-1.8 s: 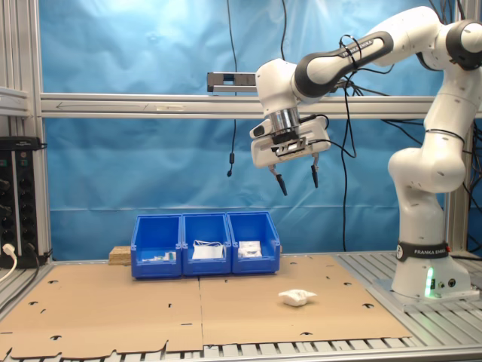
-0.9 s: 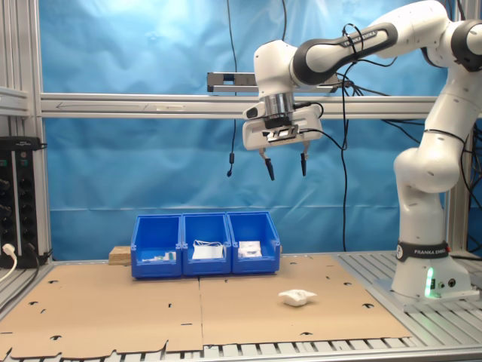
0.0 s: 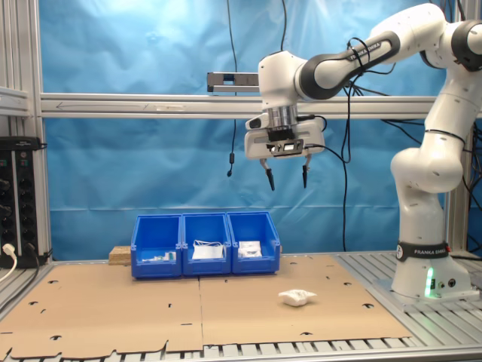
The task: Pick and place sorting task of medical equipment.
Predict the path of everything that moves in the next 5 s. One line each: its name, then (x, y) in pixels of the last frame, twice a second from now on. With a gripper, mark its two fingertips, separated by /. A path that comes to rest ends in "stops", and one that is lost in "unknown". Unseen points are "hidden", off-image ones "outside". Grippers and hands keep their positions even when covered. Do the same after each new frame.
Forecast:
gripper: (274, 189)/(304, 187) (276, 209)/(307, 208) (276, 237)/(306, 238) (279, 258)/(309, 259) (279, 262)/(308, 264) (273, 271)/(300, 276) (280, 281)/(303, 288) (282, 281)/(305, 289) (283, 284)/(307, 292) (288, 290)/(312, 297) (294, 295)/(318, 302)

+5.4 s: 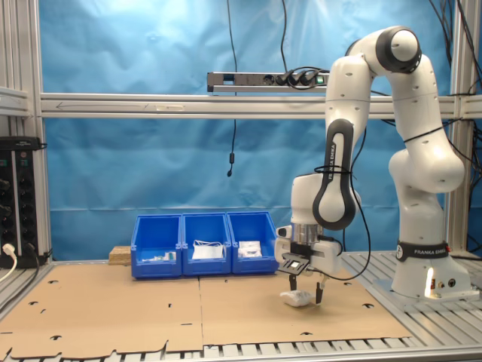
white wrapped bandage packet: (297, 298) (297, 298) (297, 298) (297, 298) (297, 298) (297, 298) (297, 297) (298, 295) (298, 293) (297, 290) (292, 277)
gripper: (295, 295)/(318, 302) (294, 294)/(317, 301) (288, 293)/(310, 301) (285, 293)/(308, 301) (286, 294)/(309, 301) (286, 294)/(309, 301) (284, 294)/(308, 301) (285, 294)/(308, 302) (290, 296)/(303, 300) (294, 297)/(297, 298) (288, 285)/(291, 286)

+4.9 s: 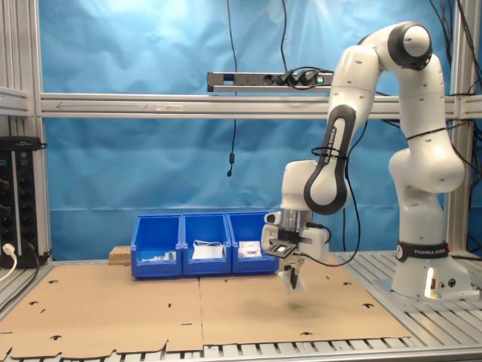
white wrapped bandage packet: (292, 281) (291, 260) (288, 241) (283, 223) (278, 205) (271, 201) (264, 206) (258, 210) (252, 213) stops
gripper: (289, 288)/(292, 289) (287, 268)/(291, 268) (287, 249)/(291, 249) (276, 216)/(280, 216) (273, 201)/(277, 201) (270, 206)/(274, 206) (261, 212)/(264, 212) (252, 216)/(255, 216) (248, 217)/(251, 217) stops

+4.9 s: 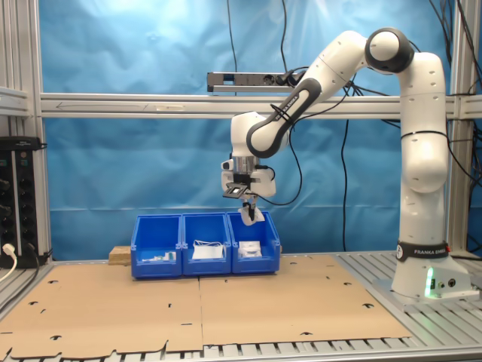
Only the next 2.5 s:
white wrapped bandage packet: (252, 215) (251, 222) (249, 246) stops
gripper: (249, 219)/(251, 220) (249, 219)/(251, 219) (243, 218)/(257, 220) (239, 215)/(258, 219) (232, 198)/(252, 203) (241, 185)/(266, 190)

